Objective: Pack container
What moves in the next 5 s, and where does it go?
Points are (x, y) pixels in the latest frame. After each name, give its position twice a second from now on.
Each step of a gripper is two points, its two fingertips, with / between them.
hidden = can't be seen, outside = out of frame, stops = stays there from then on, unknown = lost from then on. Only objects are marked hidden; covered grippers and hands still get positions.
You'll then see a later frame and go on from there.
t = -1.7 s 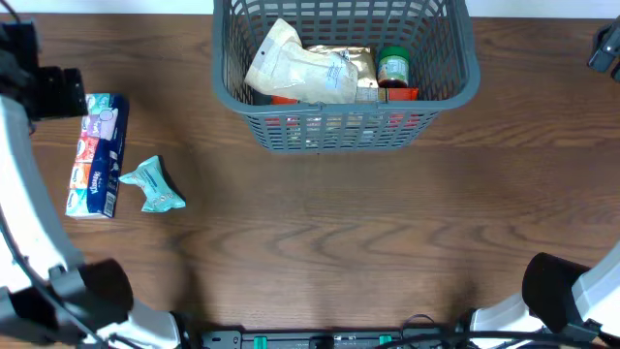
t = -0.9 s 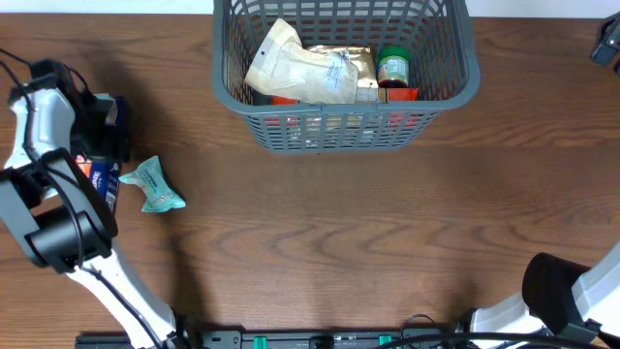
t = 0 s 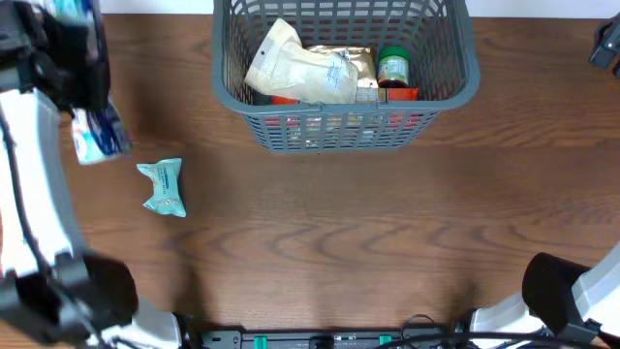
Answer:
Kleenex tissue multipack: (87, 74) hidden (343, 34) (328, 49) (321, 62) stops
small teal packet: (164, 187) (164, 187) (164, 187) (164, 187) (164, 187) (164, 187) (164, 187) (164, 187) (164, 187) (154, 178) hidden
robot's left gripper: (91, 82)/(102, 83) outside (318, 5)/(319, 16) (320, 51)/(320, 61) (312, 32)/(318, 80) outside/(229, 11) (68, 118)/(130, 113) (128, 173)/(175, 166) (144, 196)/(187, 189) (162, 194)/(169, 193) (115, 74)/(125, 73)
robot's right gripper: (616, 32)/outside (613, 36)/outside (602, 34)/outside (599, 39)/outside (599, 38)/outside (599, 38)/outside (600, 36)/outside (598, 38)/outside stops

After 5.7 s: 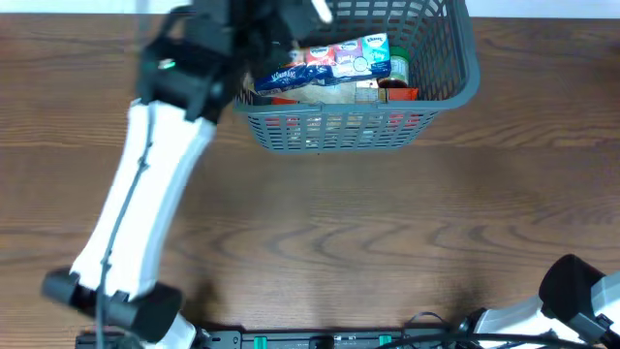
Kleenex tissue multipack: (321, 63) (321, 65) (322, 74) stops
small teal packet: hidden (318, 14) hidden hidden (304, 29) stops
robot's left gripper: (283, 12)/(287, 21) (317, 45)/(318, 53) (311, 19)/(322, 70) outside/(206, 26) (59, 94)/(120, 75) (60, 101)/(124, 87) (116, 172)/(175, 167) (127, 206)/(187, 202) stops
robot's right gripper: outside outside outside outside outside (512, 75)/(570, 92) (454, 145)/(509, 154) (436, 217)/(487, 227) (436, 216)/(487, 230) (437, 216)/(489, 229) (442, 208)/(493, 216)

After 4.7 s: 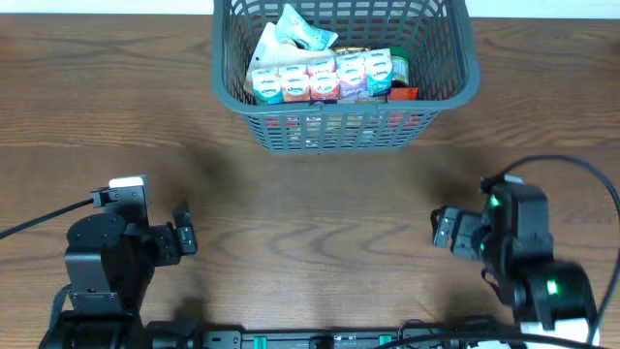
robot's left gripper: (125, 207)/(185, 202) (125, 207)/(185, 202) (125, 207)/(185, 203) (125, 207)/(185, 202) (125, 207)/(185, 203) (125, 207)/(185, 203) (133, 226)/(191, 222) (144, 193)/(201, 193) (169, 192)/(222, 201) stops
robot's right gripper: (442, 216)/(495, 228) (444, 182)/(496, 185) (436, 184)/(492, 180) (425, 197)/(478, 192) stops

